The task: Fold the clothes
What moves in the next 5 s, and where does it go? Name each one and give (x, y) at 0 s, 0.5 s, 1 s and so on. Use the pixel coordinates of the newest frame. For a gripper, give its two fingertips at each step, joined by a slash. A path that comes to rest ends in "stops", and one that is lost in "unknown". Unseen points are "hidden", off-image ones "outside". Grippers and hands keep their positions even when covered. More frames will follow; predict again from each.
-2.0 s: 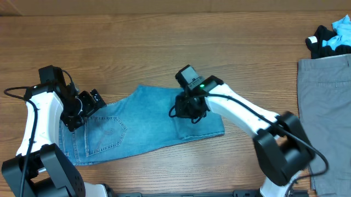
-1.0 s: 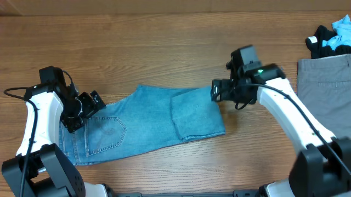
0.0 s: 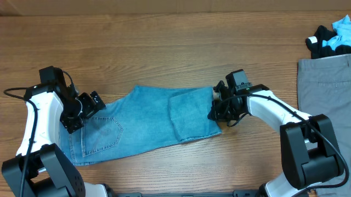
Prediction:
blue denim jeans: (138, 124) (144, 122) (150, 120) (151, 119) (148, 120) stops
robot's left gripper: (84, 125)/(105, 108) (84, 125)/(105, 108) (84, 125)/(105, 108) (84, 125)/(105, 108) (84, 125)/(105, 108) (84, 125)/(105, 108) (84, 125)/(105, 108) (85, 125)/(105, 108) (85, 126)/(105, 109) (86, 129)/(107, 112) (87, 131)/(108, 114)
robot's right gripper: (209, 118)/(210, 118) (230, 114)/(230, 114) (226, 106)/(227, 106) (189, 107)/(189, 107) (156, 121)/(170, 123) (192, 84)/(193, 85) (175, 105)/(175, 105) (172, 123)/(173, 123) (173, 124)/(173, 124) (160, 126)/(160, 126) (148, 134)/(160, 135)

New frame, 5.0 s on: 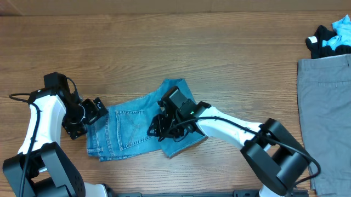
blue denim jeans: (149, 122) (152, 122) (152, 122) (152, 122) (152, 121) (150, 117) (148, 116) stops
robot's right gripper: (148, 134)/(160, 135) (152, 123)/(175, 117) (153, 128)/(175, 117) (151, 124)/(171, 115) (155, 119)/(165, 115) (164, 107)/(165, 107) (161, 92)/(162, 92) (152, 103)/(173, 98) (156, 108)/(161, 106) (169, 119)/(170, 119) (166, 105)/(192, 102)

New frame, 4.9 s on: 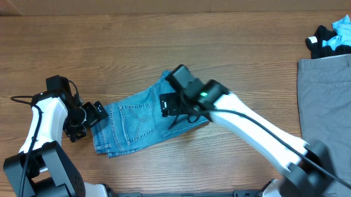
blue denim jeans: (149, 114) (150, 114) (152, 113) (157, 110) (165, 107) (155, 110) (147, 100) (163, 92) (177, 89) (186, 89) (195, 90)
robot's left gripper: (86, 134)/(107, 118) (90, 135)/(110, 119) (93, 133)/(110, 119) (105, 118)/(118, 110) (124, 108)/(124, 108) (108, 108)/(109, 107) (117, 88)/(118, 88) (153, 73)/(154, 73) (174, 65)/(175, 65) (186, 71)/(188, 71) (199, 75)/(202, 75)
robot's right gripper: (163, 107)/(188, 104) (170, 108)/(197, 104) (170, 108)/(197, 104) (171, 108)/(197, 104) (172, 109)/(199, 106) (187, 98)/(215, 96) (183, 100)/(208, 99) (177, 107)/(200, 106) (178, 107)/(201, 107) (193, 105)/(216, 107) (227, 85)/(251, 93)

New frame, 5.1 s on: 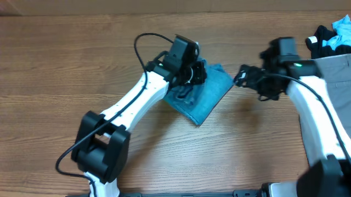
blue denim jeans: (196, 90) (196, 90) (196, 90) (196, 90) (197, 90) (200, 91) (203, 91) (203, 93) (203, 93) (203, 93) (207, 95)
robot's left gripper: (203, 76)/(208, 76) (206, 86)/(221, 86) (163, 71)/(184, 66) (175, 90)/(184, 88) (177, 98)/(185, 95) (186, 96)/(189, 96) (203, 101)/(207, 102) (208, 113)/(211, 114) (166, 66)/(190, 67) (170, 70)/(186, 69) (188, 85)/(204, 86)
robot's right gripper: (236, 80)/(260, 90) (238, 79)/(262, 89) (235, 61)/(252, 68) (201, 69)/(201, 69) (211, 86)/(211, 86) (223, 78)/(223, 79) (226, 70)/(227, 71) (230, 69)/(232, 70) (228, 69)/(244, 77) (229, 82)/(246, 90) (229, 83)/(246, 91)

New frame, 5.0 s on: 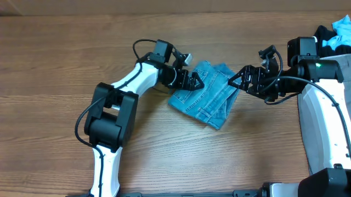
blue denim jeans: (207, 95) (158, 84) (109, 73) (69, 80) (50, 93) (51, 93) (51, 93) (51, 93) (52, 92) (57, 68) (55, 52)
robot's left gripper: (188, 85)/(204, 86) (193, 86)/(194, 86) (117, 70)/(117, 69) (42, 104)/(42, 101) (52, 118)/(44, 94) (48, 119)/(47, 93) (31, 128)/(31, 128) (36, 134)/(36, 134) (50, 123)/(50, 123) (70, 86)/(70, 86) (65, 89)/(66, 87)
robot's right gripper: (229, 83)/(246, 91) (229, 85)/(247, 92) (232, 87)/(251, 94) (232, 87)/(252, 94) (232, 87)/(252, 94) (232, 88)/(251, 94) (227, 89)/(247, 94) (226, 89)/(246, 93) (226, 89)/(246, 92) (226, 91)/(246, 95) (227, 93)/(246, 99)

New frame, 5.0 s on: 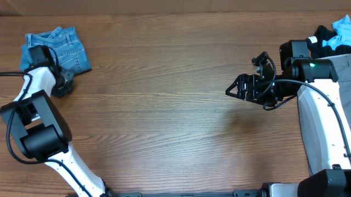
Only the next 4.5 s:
blue denim jeans: (55, 52) (55, 52) (57, 47) (61, 39) stops
robot's left gripper: (65, 89)/(66, 87) (52, 91)/(52, 91) (41, 75)/(43, 73) (47, 71)/(53, 64) (38, 67)/(39, 65) (25, 30)/(25, 30) (47, 52)/(48, 51) (42, 34)/(42, 34) (71, 48)/(72, 47) (63, 41)/(64, 40)
robot's right gripper: (227, 93)/(246, 99) (227, 94)/(246, 99) (227, 97)/(246, 103) (225, 100)/(244, 106) (218, 103)/(238, 106) stops

